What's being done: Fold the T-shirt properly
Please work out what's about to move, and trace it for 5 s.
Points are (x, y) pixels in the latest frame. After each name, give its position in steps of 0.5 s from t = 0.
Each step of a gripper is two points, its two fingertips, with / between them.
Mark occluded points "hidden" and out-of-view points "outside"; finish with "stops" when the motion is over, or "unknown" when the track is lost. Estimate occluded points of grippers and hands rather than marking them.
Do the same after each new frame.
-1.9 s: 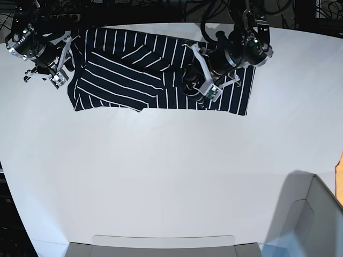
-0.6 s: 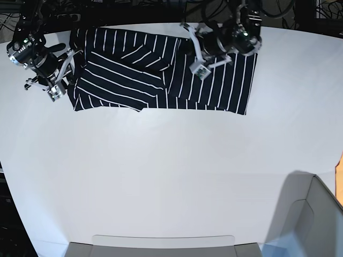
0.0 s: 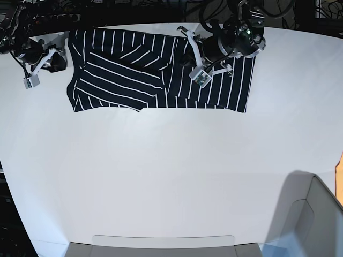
navy T-shirt with white stripes: (160, 73) (171, 74) (182, 76) (179, 83) (123, 89) (124, 89) (127, 88) (126, 89) (126, 89) (129, 89) (135, 89)
left gripper: (65, 66)/(63, 70) (91, 68)/(89, 72) (114, 73)/(112, 78) (111, 89)/(109, 93) (50, 94)/(48, 98) (54, 91)/(52, 96) (56, 90)/(54, 95) (48, 91)/(46, 96) (59, 93)/(56, 98) (64, 97)/(62, 102) (72, 98)/(70, 103)
right gripper: (181, 61)/(183, 65) (181, 61)/(183, 65) (181, 61)/(183, 65) (181, 60)/(183, 63) (182, 55)/(184, 59) stops

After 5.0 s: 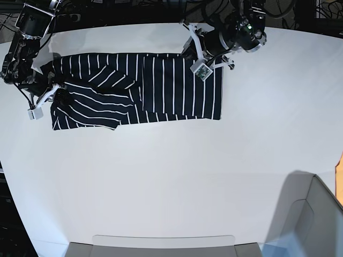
navy T-shirt with white stripes: (136, 89) (107, 90) (98, 94) (110, 95) (123, 92) (133, 89) (134, 89) stops
left gripper: (72, 98)/(70, 103) (42, 101)/(40, 105) (45, 123)/(42, 126) (82, 130)/(79, 131) (124, 114)/(120, 116) (163, 95)/(159, 97) (126, 121)/(122, 122) (116, 103)/(112, 105) (139, 83)/(136, 85) (160, 105)/(157, 108) (157, 108)/(154, 110)
right gripper: (181, 54)/(183, 58) (180, 51)/(182, 55) (208, 57)/(211, 61) (229, 61)/(231, 65) (234, 63)/(236, 67) (238, 66)/(240, 70) (236, 66)/(239, 70) (234, 68)/(236, 72) (232, 72)/(234, 76) (230, 74)/(232, 78) (218, 73)/(220, 77)

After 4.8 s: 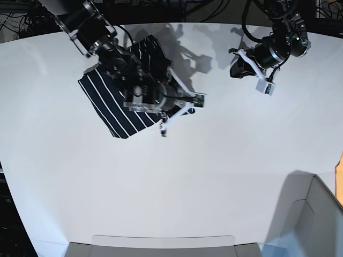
navy T-shirt with white stripes: (136, 87) (136, 87) (136, 86) (139, 87) (159, 94) (181, 101) (188, 102) (194, 104) (197, 105) (215, 119) (246, 122)
left gripper: (178, 106)/(175, 109) (133, 109)/(130, 112) (88, 113)/(85, 115) (76, 103)/(73, 105) (104, 90)/(101, 93) (98, 110)/(94, 112) (125, 103)/(122, 106) (121, 92)/(118, 95) (68, 99)/(64, 100) (75, 79)/(71, 80) (81, 53)/(77, 55)
right gripper: (230, 73)/(232, 77) (204, 74)/(206, 78) (178, 74)/(180, 78) (172, 78)/(174, 82) (199, 89)/(202, 92) (199, 81)/(202, 84) (198, 74)/(202, 77) (213, 90)/(217, 91) (217, 105)/(220, 107) (220, 115)/(223, 119) (257, 109)/(260, 111)

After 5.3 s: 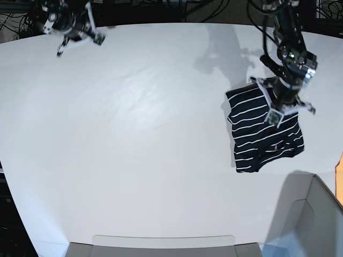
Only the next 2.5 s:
right gripper: (279, 106)/(283, 107) (302, 36)/(306, 37) outside outside outside outside

